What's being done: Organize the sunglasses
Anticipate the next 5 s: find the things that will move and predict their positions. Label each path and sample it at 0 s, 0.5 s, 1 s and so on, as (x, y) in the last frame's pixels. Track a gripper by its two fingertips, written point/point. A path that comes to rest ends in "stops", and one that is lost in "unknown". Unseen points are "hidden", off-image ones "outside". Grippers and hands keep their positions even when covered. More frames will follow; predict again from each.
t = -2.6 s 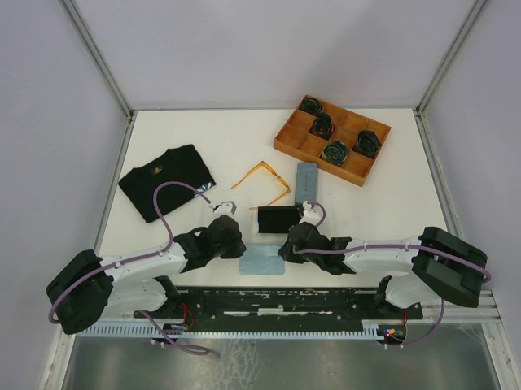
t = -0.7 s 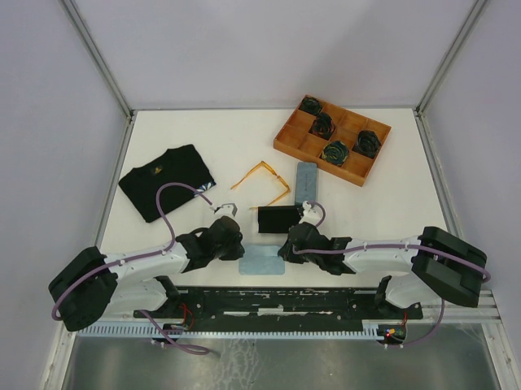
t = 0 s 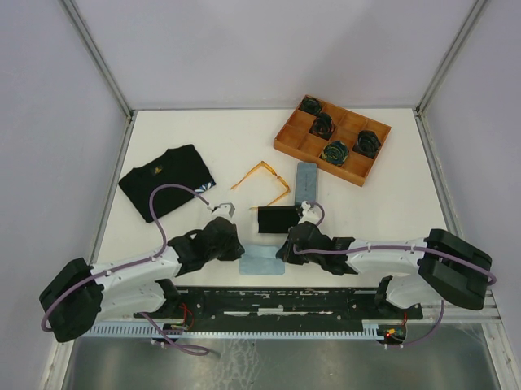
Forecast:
robot's left gripper: (243, 250)/(243, 250) (242, 257)/(242, 257) (243, 264)/(243, 264) (243, 265)/(243, 265) (243, 267)/(243, 267) (238, 267)/(245, 268) (228, 261)/(241, 261) (230, 253)/(243, 254) (234, 253)/(244, 253) (239, 255)/(247, 256) (239, 253)/(247, 254)
robot's right gripper: (278, 254)/(278, 254) (281, 259)/(281, 259) (282, 266)/(282, 266) (283, 267)/(283, 267) (283, 269)/(283, 269) (284, 266)/(292, 266) (289, 258)/(302, 257) (283, 256)/(295, 254) (281, 257)/(291, 255) stops

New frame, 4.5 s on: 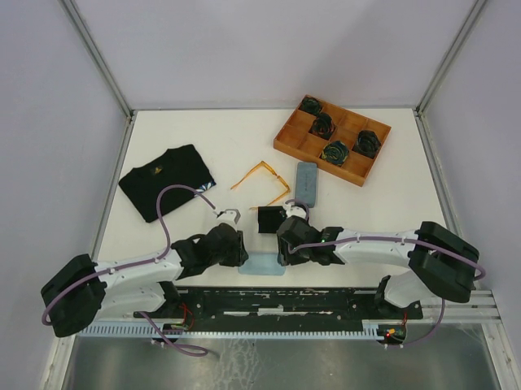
light blue cleaning cloth: (262, 263) (261, 263) (259, 262) (259, 262) (259, 262) (259, 262) (259, 262) (259, 262) (266, 255) (276, 244) (286, 234)
robot's left gripper: (239, 255)/(247, 256) (238, 253)/(247, 254) (236, 252)/(246, 253) (233, 251)/(244, 252) (238, 250)/(245, 251) (242, 252)/(242, 252) (242, 252)/(242, 252) (242, 252)/(242, 252) (246, 250)/(246, 250) (265, 230)/(265, 230) (269, 220)/(269, 220)
robot's right gripper: (279, 259)/(289, 257) (278, 258)/(287, 257) (278, 259)/(287, 257) (278, 259)/(287, 257) (278, 259)/(287, 257) (277, 258)/(288, 256) (276, 254)/(284, 253) (277, 254)/(279, 254) (283, 248)/(283, 248) (298, 230)/(298, 230) (305, 225)/(305, 225)

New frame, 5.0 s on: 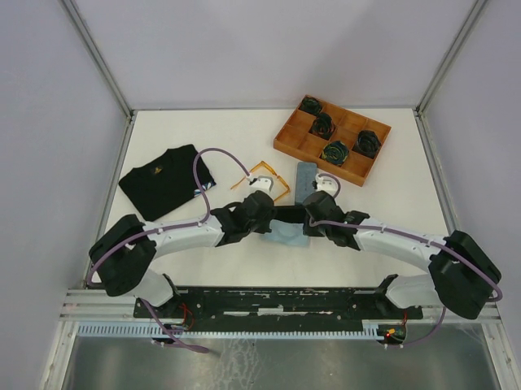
light blue cleaning cloth: (287, 233) (285, 229) (283, 226) (283, 224) (283, 222) (283, 221) (283, 220) stops
robot's left gripper: (268, 220)/(268, 220) (263, 218)/(263, 218) (263, 218)/(263, 218) (264, 215)/(264, 215) (263, 212)/(263, 212) (263, 212)/(263, 212) (263, 212)/(263, 212) (262, 212)/(265, 212) (257, 210)/(267, 212) (248, 213)/(261, 214) (229, 223)/(242, 224)
robot's right gripper: (305, 226)/(305, 226) (302, 223)/(302, 223) (302, 217)/(302, 217) (304, 215)/(304, 215) (304, 214)/(304, 214) (304, 214)/(304, 214) (304, 212)/(304, 212) (298, 212)/(305, 212) (299, 205)/(308, 205) (311, 206)/(324, 207) (297, 194)/(310, 194)

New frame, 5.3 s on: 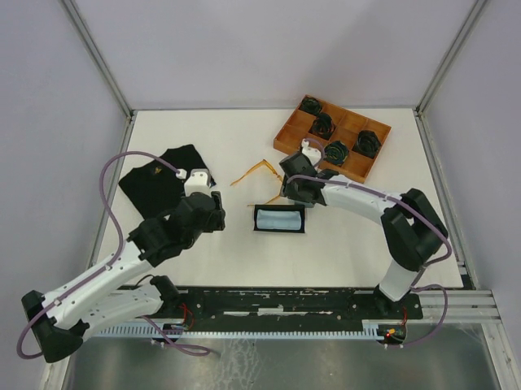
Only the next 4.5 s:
orange sunglasses: (261, 182) (261, 182) (261, 182) (252, 184) (247, 186) (245, 186) (245, 180) (270, 192) (293, 208) (297, 211)
robot's left gripper: (207, 212)/(224, 212) (203, 213)/(219, 213) (203, 213)/(219, 213) (203, 213)/(219, 213) (201, 212)/(218, 212) (201, 212)/(218, 212) (195, 209)/(212, 208) (195, 207)/(212, 206) (226, 206)/(240, 209) (253, 208)/(268, 210)
robot's right gripper: (284, 192)/(297, 195) (281, 188)/(293, 194) (280, 191)/(288, 195) (276, 188)/(278, 189) (269, 181)/(271, 182) (267, 185)/(268, 185) (266, 176)/(266, 176) (291, 165)/(291, 165) (320, 195)/(320, 195) (321, 195)/(321, 195)

